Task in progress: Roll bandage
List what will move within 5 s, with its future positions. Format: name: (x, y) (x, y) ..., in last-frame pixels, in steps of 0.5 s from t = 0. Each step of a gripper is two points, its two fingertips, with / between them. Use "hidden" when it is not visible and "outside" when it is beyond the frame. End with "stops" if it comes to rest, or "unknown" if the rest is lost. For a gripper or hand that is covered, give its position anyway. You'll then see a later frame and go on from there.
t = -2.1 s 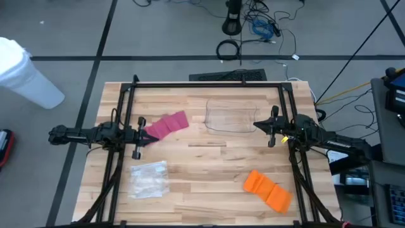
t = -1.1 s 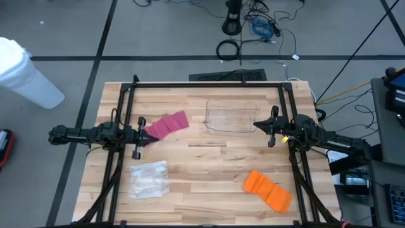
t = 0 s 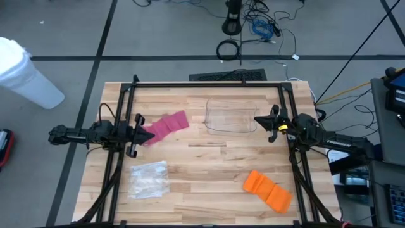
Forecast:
pink bandage: (165, 127) (165, 127) (165, 127) (165, 127) (165, 127) (165, 127) (165, 127) (165, 127) (165, 127) (167, 127) (174, 127)
robot's left gripper: (156, 136)/(156, 136) (157, 129)/(157, 130) (162, 121)/(162, 122) (155, 134)/(155, 134) (146, 139)/(147, 141) (142, 141)/(147, 146) (140, 138)/(145, 144) (140, 136)/(144, 141) (142, 136)/(142, 137) (150, 134)/(150, 134) (165, 132)/(165, 133)
robot's right gripper: (254, 118)/(254, 118) (246, 119)/(246, 117) (233, 126)/(233, 121) (230, 127)/(231, 122) (229, 130)/(230, 125) (229, 130)/(230, 125) (229, 130)/(230, 125) (229, 130)/(229, 125) (228, 130)/(229, 125) (232, 137)/(231, 131) (230, 145)/(229, 139)

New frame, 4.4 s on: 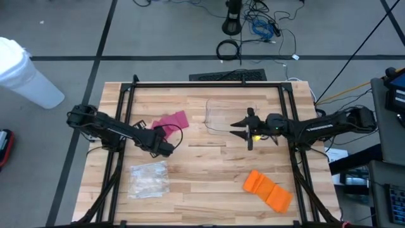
pink bandage: (165, 127) (173, 127) (187, 145) (196, 159) (196, 160) (197, 160) (199, 158) (200, 157) (201, 155) (202, 149) (201, 150)
robot's left gripper: (149, 135)/(149, 135) (160, 131)/(160, 132) (187, 140)/(187, 140) (188, 150)/(188, 151) (188, 151)/(188, 152) (190, 151)/(190, 152) (190, 140)/(189, 148) (194, 139)/(194, 143) (196, 141)/(196, 142) (194, 132)/(195, 133) (193, 135)/(193, 136)
robot's right gripper: (230, 132)/(230, 127) (232, 145)/(230, 139) (218, 157)/(216, 150) (214, 155)/(213, 147) (206, 154)/(206, 147) (206, 150)/(206, 149) (207, 146)/(207, 145) (212, 145)/(212, 145) (212, 149)/(213, 147) (225, 147)/(230, 135) (219, 153)/(221, 143)

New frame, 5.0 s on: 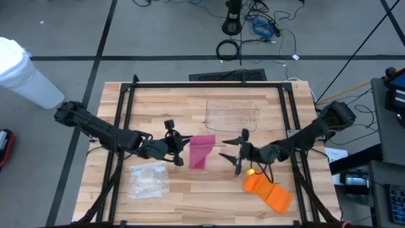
pink bandage: (201, 150) (201, 150) (201, 150) (203, 151) (209, 153) (208, 141) (205, 151) (202, 163) (204, 173) (201, 130) (199, 132)
robot's left gripper: (193, 135)/(193, 136) (193, 135)/(193, 136) (194, 134)/(194, 135) (192, 129)/(192, 130) (194, 135)/(194, 135) (194, 144)/(193, 145) (192, 154)/(192, 154) (190, 165)/(189, 165) (191, 157)/(191, 158) (185, 128)/(185, 129) (183, 129)/(183, 130)
robot's right gripper: (219, 153)/(221, 143) (213, 154)/(215, 144) (200, 156)/(200, 151) (202, 167)/(202, 167) (204, 139)/(204, 139) (204, 121)/(204, 120) (207, 134)/(207, 133) (212, 141)/(212, 140) (222, 147)/(223, 144) (219, 149)/(221, 142) (213, 144)/(217, 137)

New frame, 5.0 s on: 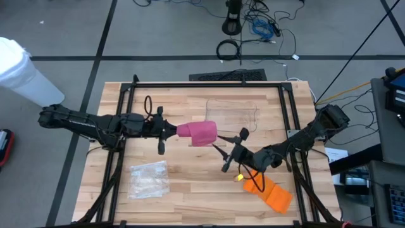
pink bandage: (199, 132) (197, 134) (195, 138) (196, 146) (197, 151) (198, 150) (200, 149) (200, 153) (199, 158) (198, 153) (197, 150)
robot's left gripper: (183, 129)/(183, 130) (183, 130)/(183, 131) (179, 133)/(179, 134) (181, 142)/(181, 143) (183, 142)/(183, 143) (183, 142)/(183, 143) (184, 141)/(184, 142) (185, 150)/(185, 150) (186, 154)/(186, 154) (186, 149)/(186, 150) (186, 138)/(186, 139)
robot's right gripper: (213, 144)/(217, 137) (208, 143)/(209, 141) (217, 137)/(217, 137) (219, 137)/(219, 136) (218, 148)/(219, 144) (214, 149)/(215, 145) (212, 155)/(212, 153) (218, 132)/(218, 132) (216, 144)/(217, 141) (226, 147)/(231, 137) (223, 161)/(225, 149)

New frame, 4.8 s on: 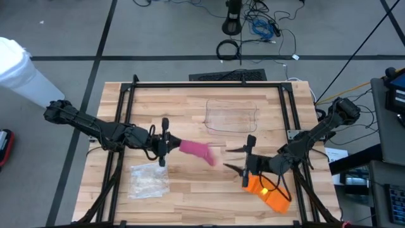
pink bandage: (197, 150) (197, 149) (198, 150) (199, 149) (198, 148) (197, 156) (197, 160) (199, 157) (199, 155) (200, 152) (201, 150)
robot's left gripper: (186, 141)/(186, 142) (187, 140)/(187, 141) (187, 141)/(187, 142) (186, 147)/(185, 147) (183, 152)/(182, 153) (181, 158)/(181, 159) (182, 159)/(182, 160) (184, 150)/(184, 151) (185, 145)/(185, 146) (186, 140)/(186, 141) (189, 137)/(189, 138)
robot's right gripper: (224, 164)/(226, 152) (212, 155)/(215, 145) (204, 150)/(205, 143) (208, 135)/(208, 135) (213, 128)/(213, 128) (210, 137)/(210, 137) (208, 149)/(209, 146) (215, 148)/(219, 138) (211, 153)/(212, 142) (203, 151)/(204, 141) (205, 139)/(205, 139)

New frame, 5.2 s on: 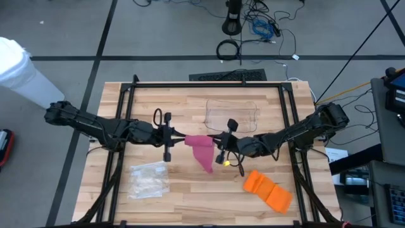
pink bandage: (201, 149) (203, 144) (198, 153) (198, 159) (198, 164) (199, 158) (200, 155) (198, 157) stops
robot's left gripper: (190, 137)/(190, 138) (188, 145)/(188, 146) (182, 157)/(182, 158) (182, 163)/(182, 164) (185, 154)/(184, 155) (185, 151)/(185, 152) (185, 145)/(185, 146) (184, 153)/(184, 154) (184, 152)/(184, 153) (188, 149)/(187, 150) (188, 148)/(188, 149)
robot's right gripper: (207, 136)/(207, 136) (212, 128)/(212, 128) (215, 124)/(215, 124) (210, 142)/(210, 142) (211, 158)/(212, 153) (216, 159)/(218, 154) (212, 159)/(214, 154) (211, 156)/(212, 151) (209, 161)/(209, 156) stops

